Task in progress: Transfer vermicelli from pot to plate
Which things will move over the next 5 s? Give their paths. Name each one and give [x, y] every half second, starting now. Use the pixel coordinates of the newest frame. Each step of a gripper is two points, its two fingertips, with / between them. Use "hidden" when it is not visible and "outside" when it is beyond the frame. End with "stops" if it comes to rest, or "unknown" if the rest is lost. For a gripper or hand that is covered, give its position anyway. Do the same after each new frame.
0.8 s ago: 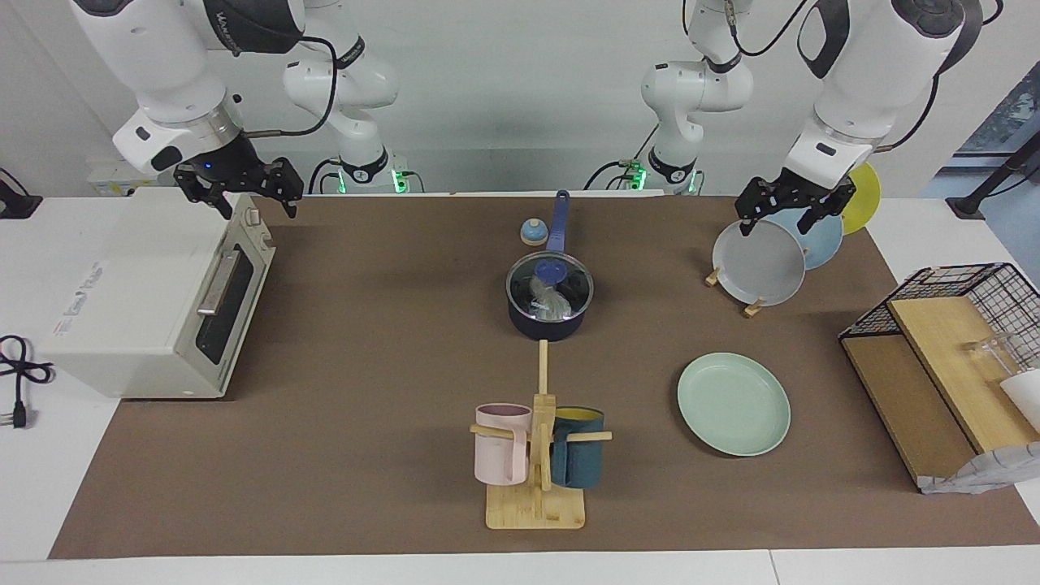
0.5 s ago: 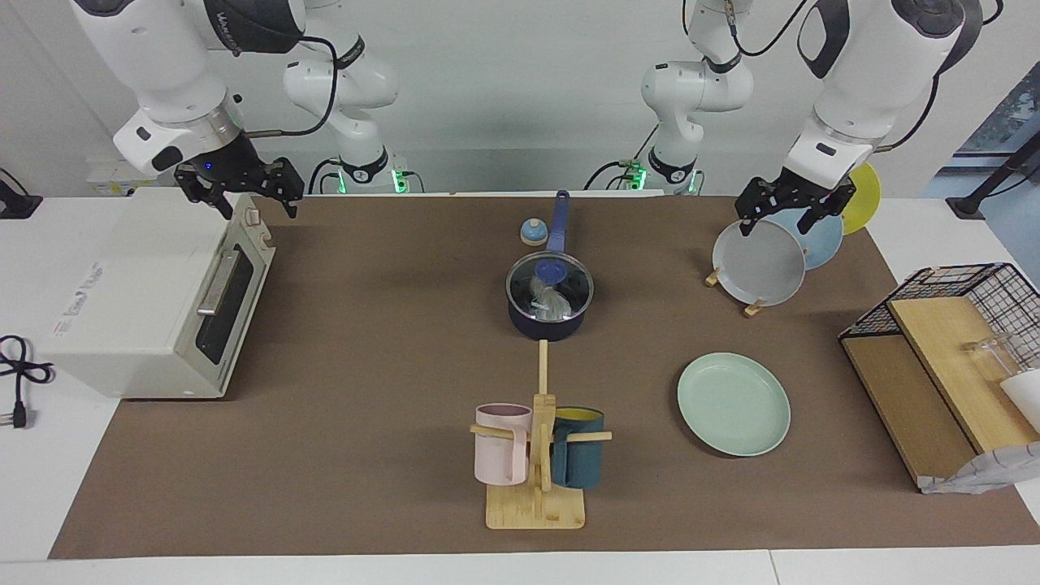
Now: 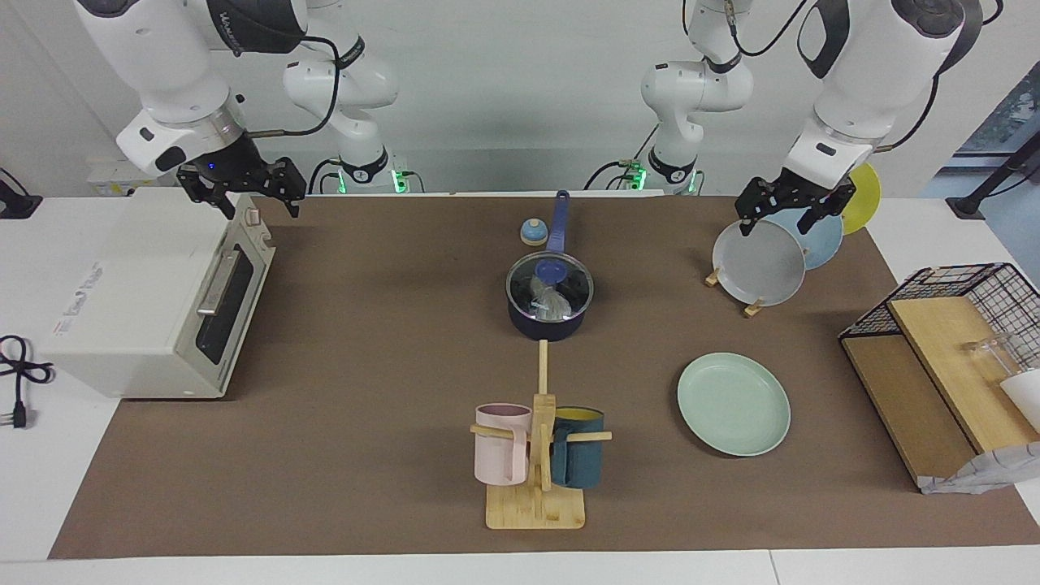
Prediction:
glass lid with blue knob: [549, 286] [549, 286] [549, 286] [549, 286] [549, 286] [549, 286] [539, 288] [482, 305] [418, 322] [359, 338] [355, 340]
robot's left gripper: [748, 232]/[802, 229] [748, 232]/[802, 229] [748, 232]/[802, 229] [748, 232]/[802, 229] [748, 232]/[802, 229] [748, 232]/[802, 229] [748, 232]/[802, 229] [748, 232]/[802, 229] [609, 252]/[658, 249] [529, 289]/[571, 285] [522, 295]/[563, 292]
robot's right gripper: [235, 215]/[294, 213] [312, 222]/[370, 216] [492, 258]/[544, 255] [539, 268]/[586, 269] [532, 277]/[577, 279] [534, 278]/[570, 280] [534, 280]/[566, 281] [462, 295]/[497, 294] [367, 320]/[403, 314] [338, 337]/[372, 329] [333, 340]/[365, 331]

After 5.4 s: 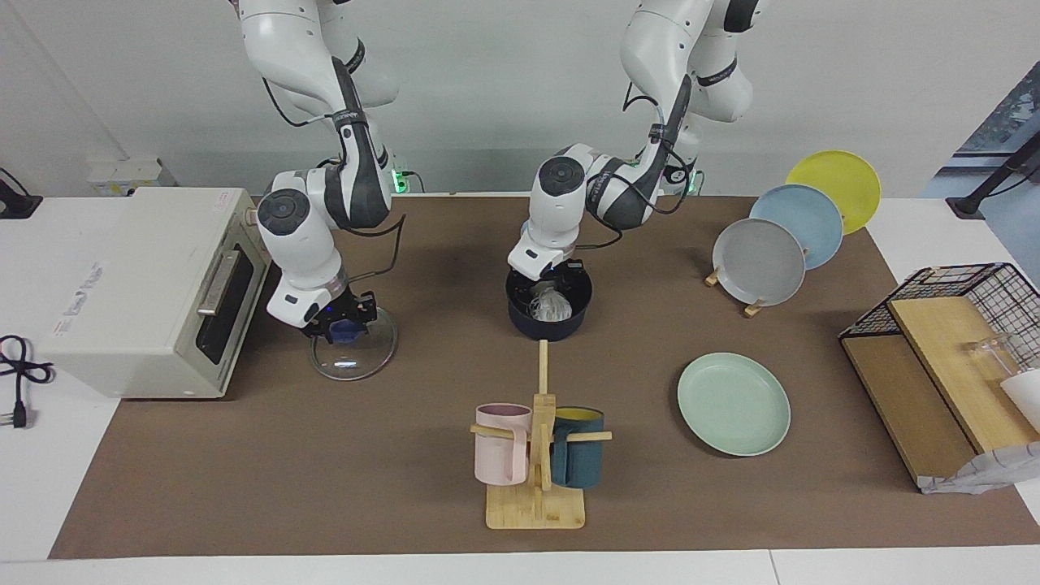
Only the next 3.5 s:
white vermicelli bundle: [551, 304] [572, 297] [621, 295] [756, 344] [748, 401] [741, 413] stops
robot's left gripper: [524, 300]/[558, 297] [539, 305]/[551, 304] [610, 266]/[623, 265] [756, 337]/[768, 335] [740, 386]/[751, 385] [732, 398]/[747, 398] [750, 335]/[799, 336] [762, 237]/[815, 234]
robot's right gripper: [333, 341]/[365, 332] [319, 342]/[363, 331] [286, 304]/[338, 292] [263, 232]/[319, 225] [246, 230]/[303, 226] [242, 232]/[299, 228] [236, 231]/[293, 228] [235, 226]/[292, 222]

